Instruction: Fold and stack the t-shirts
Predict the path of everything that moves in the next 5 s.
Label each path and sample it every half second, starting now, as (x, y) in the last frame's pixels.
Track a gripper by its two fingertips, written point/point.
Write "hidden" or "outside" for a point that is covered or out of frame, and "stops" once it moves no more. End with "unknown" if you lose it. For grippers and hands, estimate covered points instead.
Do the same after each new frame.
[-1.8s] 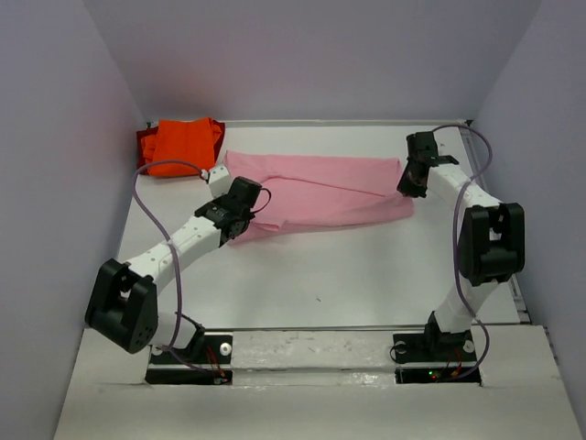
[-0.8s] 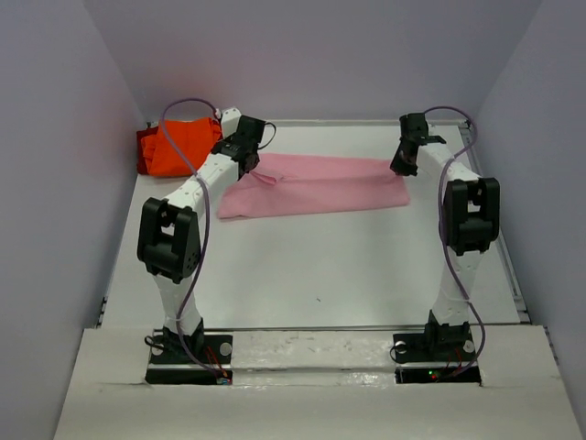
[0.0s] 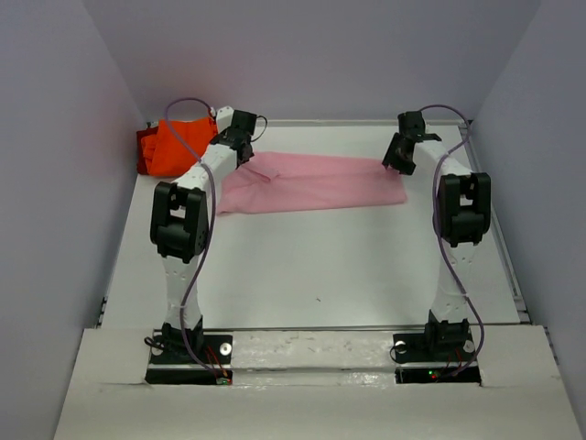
pink t-shirt: (307, 183) (305, 181) (305, 181) (305, 181) (307, 189) (309, 195) (309, 195) (309, 199) (309, 208) (307, 223) (289, 231)
robot's left gripper: (235, 159)/(235, 159) (230, 153)/(243, 148) (227, 155)/(248, 147) (248, 187)/(268, 178) (259, 176)/(278, 167) (258, 175)/(277, 168) (257, 177)/(276, 169) (256, 177)/(275, 170) (259, 172)/(278, 164) (268, 170)/(286, 163) (275, 170)/(294, 164)
robot's right gripper: (389, 167)/(401, 172) (387, 168)/(401, 173) (379, 167)/(392, 173) (371, 175)/(383, 180) (375, 199)/(387, 206) (384, 217)/(395, 224) (371, 201)/(382, 207) (355, 201)/(366, 207) (355, 220)/(367, 225) (334, 262)/(346, 264) (296, 291)/(309, 290)

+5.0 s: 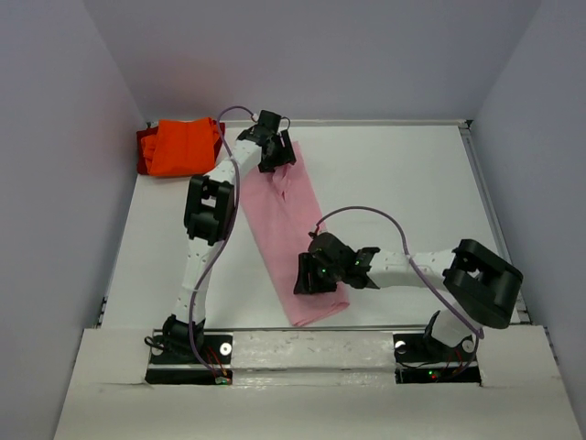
pink t-shirt: (288, 231) (288, 231) (288, 231) (288, 231) (293, 227) (316, 208) (322, 203) (318, 208) (322, 209) (323, 209) (328, 208)
robot's left gripper: (275, 170)/(294, 164) (270, 160)/(290, 154) (210, 126)/(237, 117) (204, 190)/(230, 183) (204, 188)/(230, 181) (204, 188)/(230, 181) (205, 188)/(231, 181) (205, 188)/(231, 181) (206, 188)/(232, 182) (231, 205)/(254, 199) (270, 215)/(289, 207)
robot's right gripper: (296, 291)/(309, 290) (297, 280)/(312, 278) (295, 203)/(311, 201) (272, 164)/(286, 163) (268, 182)/(279, 182) (325, 156)/(336, 160) (328, 155)/(338, 158) (313, 166)/(323, 168) (327, 151)/(340, 152) (344, 205)/(357, 206) (330, 220)/(342, 221)

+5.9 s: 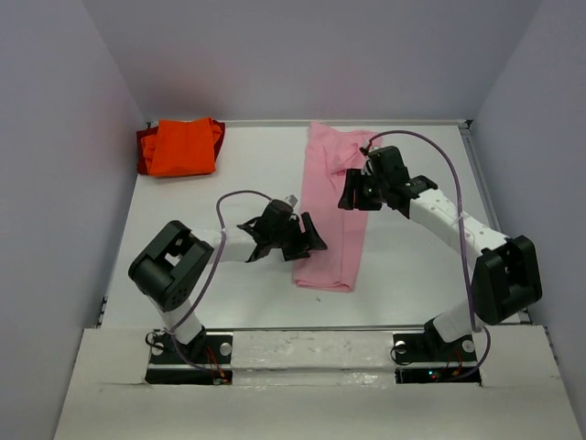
robot's left gripper: (309, 254)/(326, 247) (325, 248)/(343, 242) (319, 229)/(338, 224) (302, 263)/(321, 257) (308, 269)/(328, 264) (311, 271)/(330, 266) (312, 271)/(331, 266) (317, 277)/(329, 274) (324, 282)/(325, 282) (330, 291)/(330, 291) (332, 280)/(332, 280)
robot's right gripper: (338, 206)/(351, 206) (346, 206)/(360, 206) (370, 249)/(384, 251) (368, 255)/(382, 258) (366, 271)/(379, 275) (367, 277)/(379, 281) (367, 270)/(380, 274) (366, 273)/(378, 277) (368, 274)/(368, 274) (365, 278)/(365, 278) (372, 266)/(372, 266)

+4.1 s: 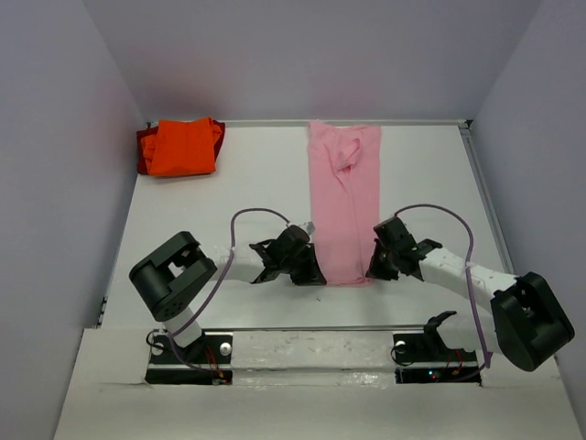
pink t-shirt: (344, 203) (345, 212) (345, 209) (345, 201) (344, 195) (343, 191) (343, 188) (344, 186) (343, 180) stops
robot's left gripper: (325, 282)/(325, 282) (330, 299)/(330, 299) (330, 271)/(330, 271) (325, 233)/(325, 233) (321, 228)/(321, 228) (324, 208)/(324, 208) (306, 202)/(329, 200) (291, 181)/(317, 178) (288, 185)/(312, 180) (289, 184)/(312, 178) (299, 205)/(322, 199)
robot's right gripper: (367, 275)/(367, 275) (366, 279)/(366, 279) (372, 262)/(372, 262) (371, 254)/(371, 254) (366, 233)/(366, 233) (365, 223)/(365, 223) (365, 207)/(365, 207) (367, 198)/(367, 198) (366, 187)/(376, 189) (362, 168)/(374, 169) (376, 207)/(388, 209)

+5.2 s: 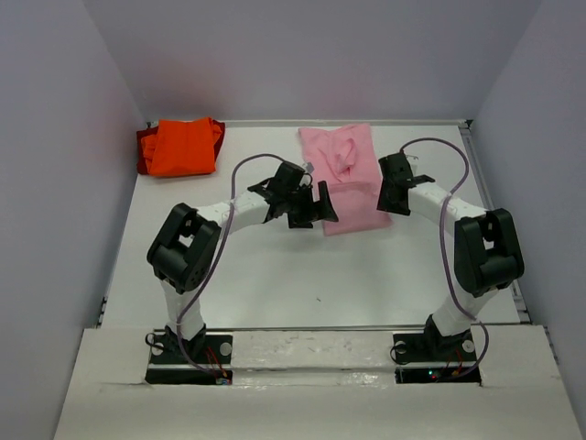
pink t-shirt: (343, 180) (343, 180) (343, 180) (343, 183) (343, 188) (338, 195) (333, 202) (334, 193) (331, 183) (328, 172) (325, 164)
robot's left gripper: (313, 225)/(336, 218) (317, 232)/(341, 226) (323, 227)/(346, 221) (329, 230)/(329, 230) (325, 236)/(325, 236) (311, 270)/(311, 270) (312, 228)/(312, 228) (305, 201)/(305, 201) (303, 171)/(303, 171) (298, 158)/(298, 158) (267, 145)/(289, 136)
robot's right gripper: (386, 208)/(398, 210) (384, 215)/(395, 218) (380, 220)/(392, 223) (381, 220)/(389, 222) (379, 230)/(379, 230) (372, 254)/(372, 254) (373, 238)/(373, 238) (367, 196)/(367, 196) (363, 167)/(363, 167) (358, 148)/(358, 148) (348, 132)/(363, 135)

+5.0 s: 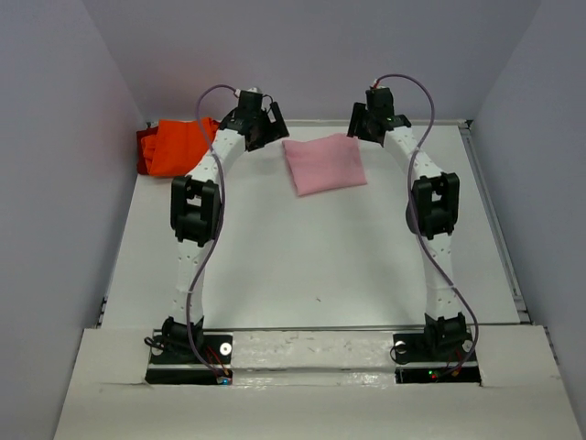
pink t-shirt: (325, 164) (325, 164) (326, 168) (331, 189) (337, 200) stops
robot's left gripper: (266, 145)/(289, 135) (264, 152)/(290, 146) (274, 169)/(301, 164) (273, 168)/(299, 163) (272, 171)/(298, 165) (275, 175)/(302, 170) (277, 178)/(303, 174) (265, 204)/(286, 191) (288, 212)/(303, 197) (304, 219)/(317, 203) (310, 210)/(322, 195)
robot's right gripper: (349, 134)/(364, 137) (334, 150)/(347, 152) (320, 163)/(331, 166) (326, 194)/(337, 197) (317, 184)/(342, 178) (331, 239)/(351, 218) (326, 231)/(344, 213) (331, 220)/(331, 220) (333, 219)/(333, 219) (332, 215)/(332, 215) (332, 212)/(332, 212)

